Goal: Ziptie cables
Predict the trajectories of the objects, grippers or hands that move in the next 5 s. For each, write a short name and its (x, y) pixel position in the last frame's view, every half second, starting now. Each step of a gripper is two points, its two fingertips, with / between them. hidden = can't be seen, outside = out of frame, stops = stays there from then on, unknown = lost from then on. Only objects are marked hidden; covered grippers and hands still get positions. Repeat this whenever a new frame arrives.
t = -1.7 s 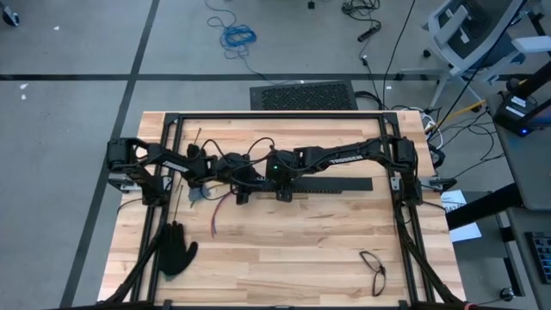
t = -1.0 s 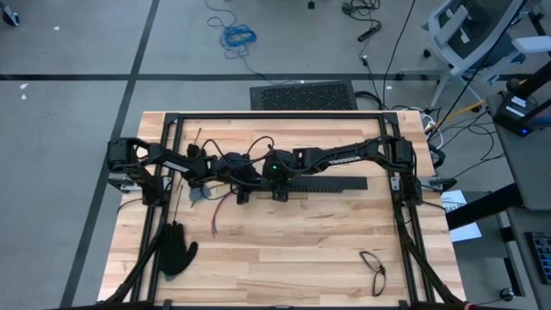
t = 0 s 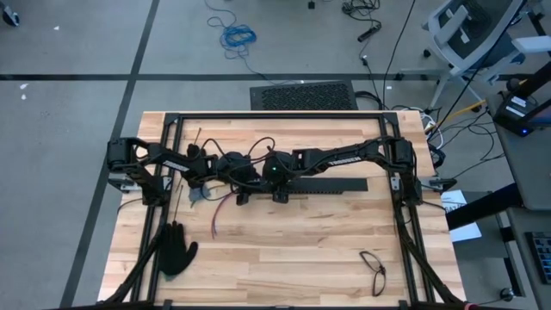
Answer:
robot's left gripper: (263, 180)/(262, 192) (263, 175)/(263, 194) (255, 175)/(253, 195) (254, 176)/(253, 195) (257, 175)/(257, 194) (257, 178)/(257, 191) (257, 180)/(257, 191) (258, 177)/(258, 188) (259, 178)/(259, 189) (259, 180)/(258, 192) (255, 167)/(255, 187)

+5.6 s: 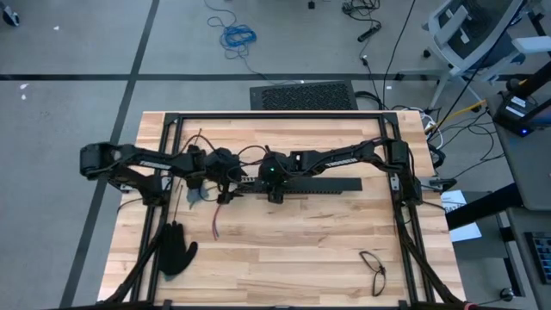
robot's left gripper: (248, 176)/(244, 196) (249, 176)/(247, 195) (250, 174)/(249, 193) (250, 175)/(249, 190) stops

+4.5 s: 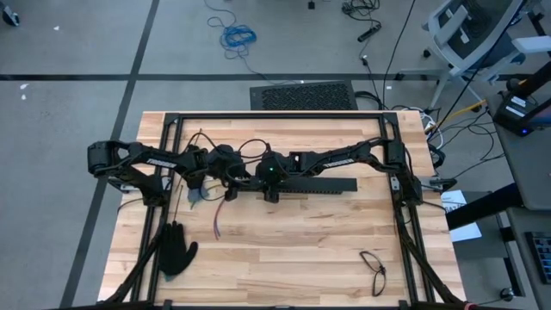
robot's left gripper: (251, 178)/(251, 187) (249, 170)/(250, 188) (234, 176)/(232, 195) (234, 165)/(234, 184) (236, 165)/(236, 184) (240, 173)/(238, 192) (246, 172)/(243, 191) (247, 173)/(245, 191) (247, 176)/(245, 190) stops

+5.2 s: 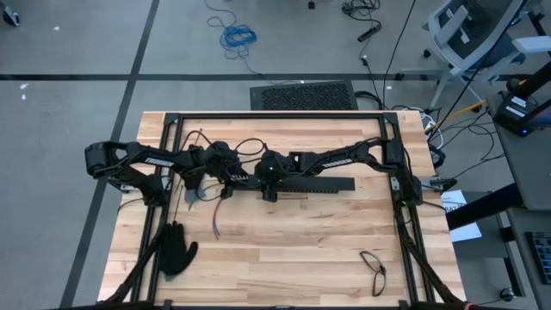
black slotted wire duct: (286, 183) (286, 183) (286, 182) (286, 182) (285, 181) (287, 180) (289, 181) (294, 184) stops
robot's right gripper: (256, 186)/(258, 174) (255, 186)/(256, 173) (254, 186)/(256, 173) (254, 186)/(255, 173) (252, 185)/(253, 173) (255, 185)/(256, 172) (261, 186)/(262, 174) (267, 190)/(268, 178) (266, 191)/(268, 174) (263, 189)/(264, 172) (262, 192)/(262, 175)

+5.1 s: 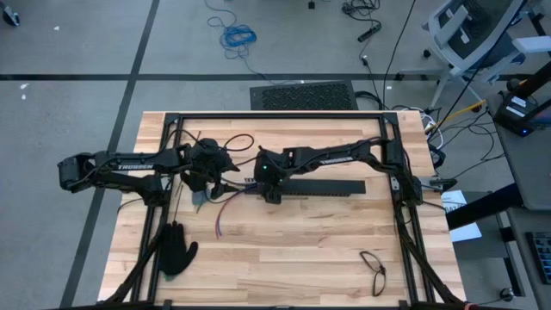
robot's left gripper: (239, 172)/(238, 190) (239, 172)/(238, 190) (239, 171)/(239, 190) (238, 167)/(239, 185) (242, 172)/(241, 190) (251, 173)/(249, 191) (255, 174)/(253, 194) stops

